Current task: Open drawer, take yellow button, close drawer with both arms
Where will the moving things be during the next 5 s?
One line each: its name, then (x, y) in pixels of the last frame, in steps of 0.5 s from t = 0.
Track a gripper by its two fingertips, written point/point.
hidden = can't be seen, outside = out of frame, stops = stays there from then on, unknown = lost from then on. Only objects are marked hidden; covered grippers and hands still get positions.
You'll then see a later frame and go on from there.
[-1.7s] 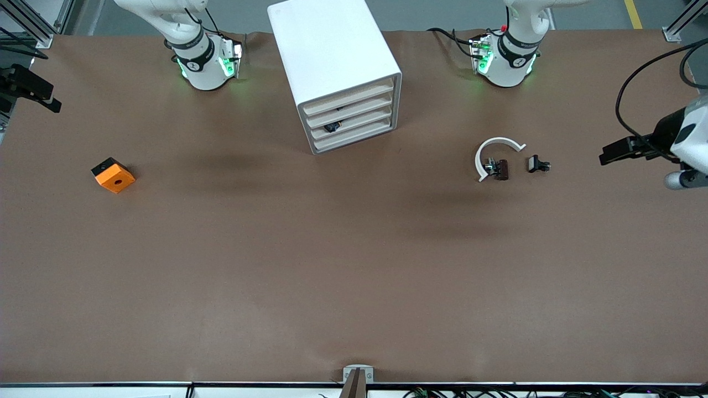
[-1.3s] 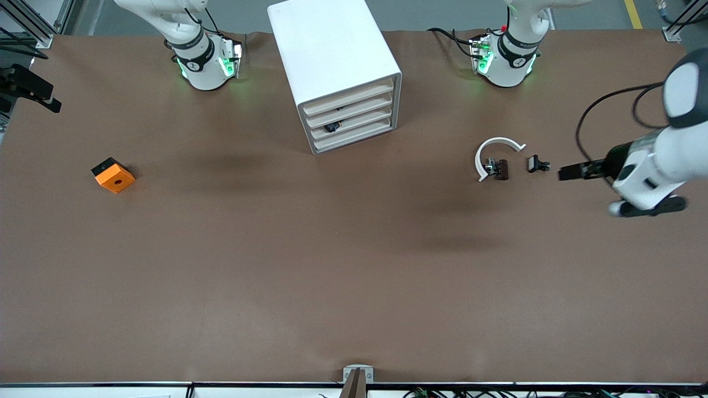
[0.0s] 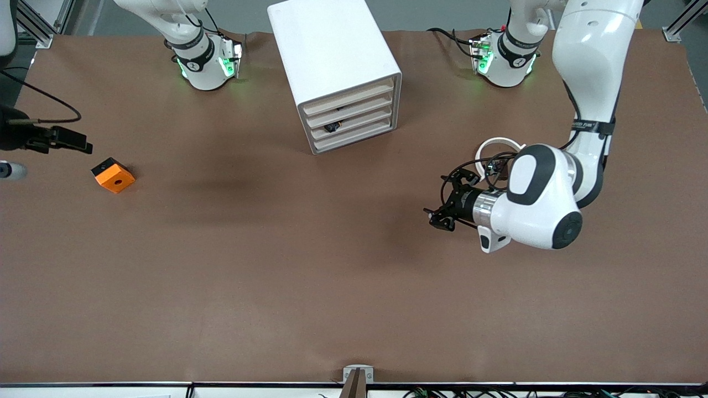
white top drawer: (348, 93) (348, 93) (348, 93) (348, 93) (348, 93) (348, 93) (348, 93) (349, 95) (352, 102) (357, 112) (360, 118)
robot's left gripper: (426, 209)/(442, 179) (411, 179)/(420, 151) (395, 145)/(401, 122) (383, 117)/(387, 102) (378, 104)/(381, 90) (372, 91)/(374, 78) (373, 80)/(374, 77) (374, 80)/(374, 78) (383, 95)/(383, 93) (392, 113)/(392, 111) (398, 125)/(399, 123)
robot's right gripper: (49, 148)/(89, 148) (44, 154)/(82, 156) (39, 155)/(78, 157) (39, 155)/(78, 158) (40, 156)/(78, 159) (100, 151)/(136, 167) (144, 140)/(180, 158) (148, 135)/(184, 151) (143, 136)/(176, 158) (211, 112)/(239, 138) (270, 116)/(298, 139)

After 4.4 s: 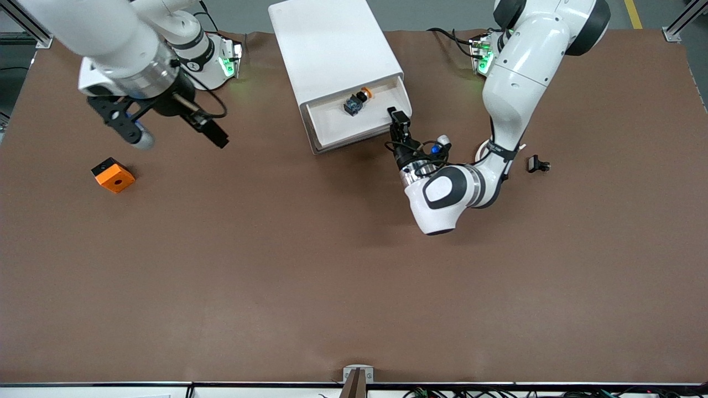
yellow button with dark body: (356, 102) (362, 113) stops
robot's left gripper: (390, 108)/(390, 107) (398, 124)/(398, 123) (399, 130)/(400, 124) (408, 150)/(414, 128) (421, 165)/(437, 139) (425, 200)/(446, 175) (421, 235)/(445, 213) (421, 248)/(448, 229) (411, 236)/(442, 221) (420, 239)/(452, 224) (422, 239)/(454, 224)
robot's right gripper: (196, 117)/(224, 143) (258, 111)/(286, 135) (304, 117)/(336, 137) (334, 109)/(365, 128) (338, 119)/(367, 137) (341, 113)/(369, 130) (346, 108)/(374, 125) (347, 113)/(375, 129) (347, 115)/(374, 132) (356, 120)/(368, 127) (350, 115)/(362, 123)

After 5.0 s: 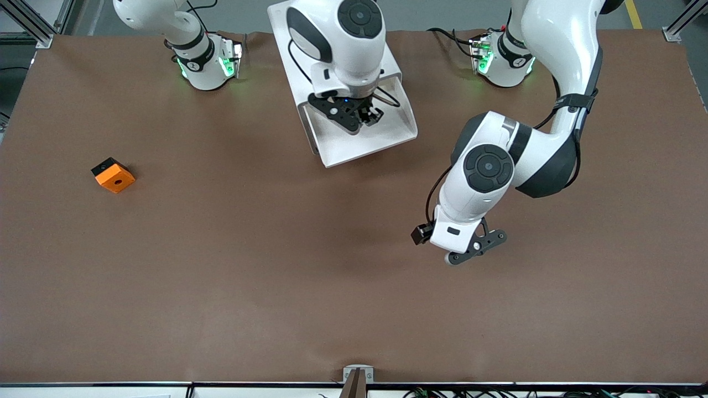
white top drawer: (361, 121) (361, 121) (361, 121) (361, 121) (361, 121) (359, 118) (355, 112) (352, 105) (349, 97) stops
yellow button with dark body: (365, 115) (268, 150) (180, 182) (93, 212) (78, 236) (88, 253) (106, 262) (106, 265) (109, 265) (115, 266) (115, 266)
robot's left gripper: (423, 239)/(455, 224) (421, 234)/(454, 220) (393, 208)/(427, 198) (381, 192)/(415, 184) (371, 175)/(405, 170) (360, 159)/(392, 155) (353, 149)/(385, 147) (344, 137)/(376, 135) (337, 127)/(369, 127) (330, 116)/(362, 116) (324, 108)/(355, 107)
robot's right gripper: (347, 115)/(359, 123) (263, 147)/(278, 155) (138, 195)/(154, 199) (71, 221)/(88, 221) (66, 232)/(82, 233) (85, 263)/(99, 263) (98, 265)/(112, 265) (98, 269)/(110, 270) (98, 269)/(114, 270) (86, 272)/(117, 273) (66, 247)/(99, 248)

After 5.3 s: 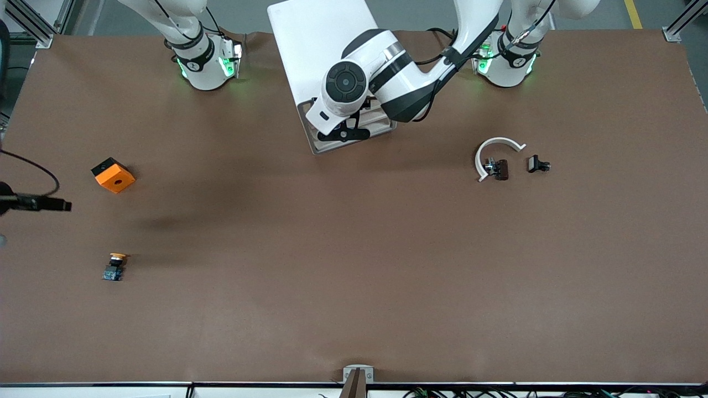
robot's left gripper: (323, 108)/(355, 107) (342, 135)/(375, 129) (429, 198)/(462, 184) (484, 213)/(514, 192) (519, 213)/(549, 192) (559, 188)/(597, 182) (609, 152)/(649, 150) (611, 156)/(653, 153) (605, 155)/(647, 154) (608, 155)/(650, 154) (621, 155)/(666, 154)
robot's right gripper: (31, 203)/(67, 205) (4, 168)/(43, 172) outside/(32, 162) outside/(22, 148) outside/(32, 111) (1, 108)/(45, 111) (21, 102)/(66, 102) stops

